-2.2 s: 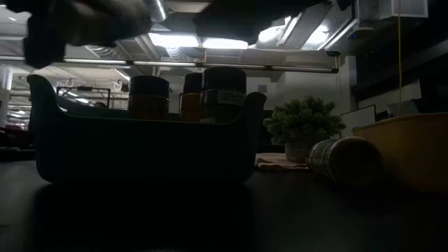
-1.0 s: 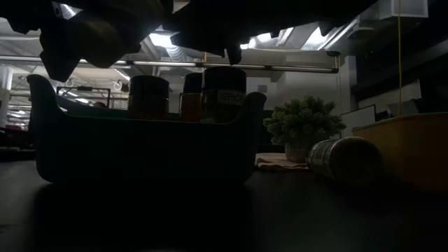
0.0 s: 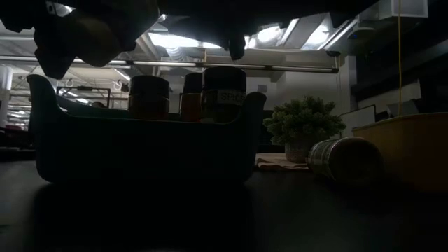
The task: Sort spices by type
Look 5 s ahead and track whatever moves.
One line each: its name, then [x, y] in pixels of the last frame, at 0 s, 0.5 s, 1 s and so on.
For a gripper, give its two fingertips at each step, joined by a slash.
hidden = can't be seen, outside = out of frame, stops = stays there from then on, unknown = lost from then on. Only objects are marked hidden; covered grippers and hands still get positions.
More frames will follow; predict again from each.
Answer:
black-lidded spice jar with pale contents: [112, 24] [106, 28] [98, 40] [101, 49] [113, 59] [114, 62] [117, 69] [122, 73] [123, 80] [121, 85] [120, 86]
black-lidded spice jar with brown contents: [148, 124] [148, 124] [148, 124] [150, 124] [155, 125] [156, 125] [159, 125] [163, 126] stops
robot's left gripper: [134, 42]/[134, 16] [134, 42]/[134, 15] [129, 56]/[127, 28] [136, 75]/[135, 53] [140, 83]/[140, 66] [142, 87]/[142, 72] [144, 91]/[145, 78] [150, 96]/[153, 83] [151, 99]/[154, 85] [146, 106]/[151, 94] [146, 107]/[149, 97]
robot's right gripper: [160, 9]/[168, 28] outside/[165, 19] [134, 1]/[143, 21] [132, 21]/[142, 39] [133, 25]/[142, 42] [133, 26]/[143, 43] [133, 27]/[143, 44] stops

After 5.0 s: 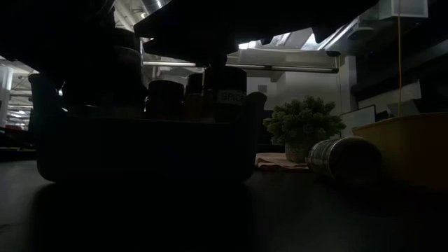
robot's left gripper: [146, 107]/[149, 97] [149, 109]/[152, 100] [149, 109]/[152, 100] [149, 109]/[153, 100] [146, 108]/[147, 99] [140, 108]/[139, 102] [140, 110]/[138, 105] [140, 108]/[139, 103] stops

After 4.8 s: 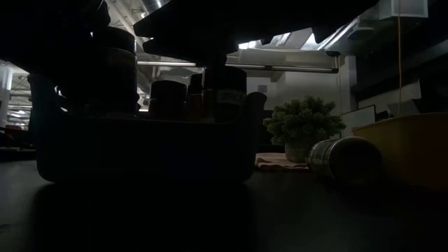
black-lidded spice jar with pale contents: [113, 85] [113, 85] [114, 91] [115, 103] [116, 116] [115, 119] stops
robot's left gripper: [141, 108]/[140, 101] [140, 108]/[140, 101] [141, 108]/[140, 100] [142, 102]/[142, 92] [143, 101]/[142, 88] [148, 91]/[143, 82] [148, 69]/[144, 55] [151, 20]/outside outside outside [132, 20]/outside
robot's right gripper: [134, 29]/[143, 46] [134, 29]/[143, 46] [134, 29]/[143, 46] [134, 29]/[143, 45] [134, 29]/[143, 45] [134, 29]/[143, 45] [134, 29]/[143, 45] [134, 28]/[143, 45] [134, 29]/[143, 45] [134, 28]/[143, 46] [141, 6]/[147, 34]

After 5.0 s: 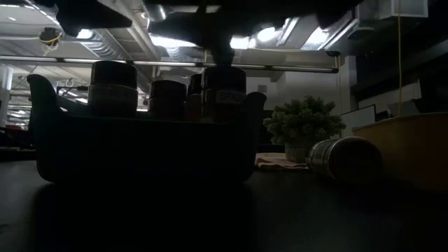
robot's left gripper: [132, 20]/outside [128, 37]/[125, 15] [125, 42]/[121, 22] [125, 42]/[121, 22] [124, 44]/[120, 26] [124, 44]/[120, 25] [124, 44]/[120, 25] [124, 44]/[120, 25] [124, 34]/[119, 11] [123, 34]/[116, 14] [122, 36]/[116, 16]
robot's right gripper: [141, 6]/[147, 34] [226, 21]/[235, 44] [291, 79]/[309, 94] [309, 91]/[330, 104] [312, 119]/[333, 128] [313, 139]/[335, 145] [311, 138]/[334, 145] [311, 138]/[333, 145] [311, 138]/[334, 145] [303, 135]/[340, 146] [299, 134]/[333, 145]

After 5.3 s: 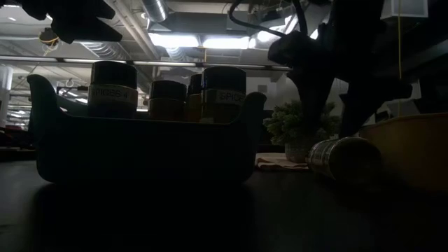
black-lidded spice jar with olive-brown contents: [344, 161] [347, 161] [349, 160] [352, 160] [355, 159] [357, 158] [354, 156] [334, 126] [296, 57] [244, 8] [175, 11]
robot's right gripper: [302, 135]/[335, 146] [304, 144]/[337, 153] [302, 156]/[335, 164] [309, 157]/[342, 166] [314, 158]/[342, 166] [317, 158]/[343, 165] [309, 154]/[336, 164] [296, 123]/[320, 136] [278, 63]/[297, 84] outside outside

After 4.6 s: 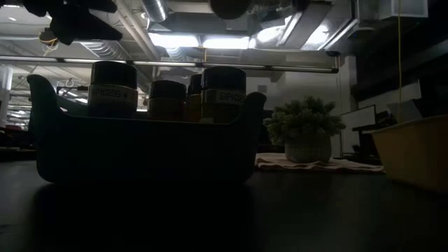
black-lidded spice jar with pale contents: [112, 118] [112, 118] [112, 118] [112, 118] [111, 118] [106, 118] [102, 119] stops
black-lidded spice jar with olive-brown contents: [232, 0] [161, 14] [157, 40] [158, 58] [151, 66] [142, 69] [138, 72] [140, 77] [152, 105] [158, 118] [158, 118]
robot's left gripper: [122, 35]/[117, 12] [130, 37]/[127, 13] [145, 50]/[146, 28] [147, 57]/[145, 34] [148, 61]/[147, 39] [149, 60]/[147, 37] [145, 67]/[142, 50] [145, 67]/[141, 52] [145, 67]/[140, 52] [135, 12]/outside outside
robot's right gripper: outside outside [141, 16]/[162, 31] [145, 34]/[166, 45] [146, 40]/[166, 49] [139, 49]/[157, 58] [138, 52]/[156, 62] [139, 60]/[157, 71] [134, 58]/[160, 73] [151, 16]/[172, 40] outside

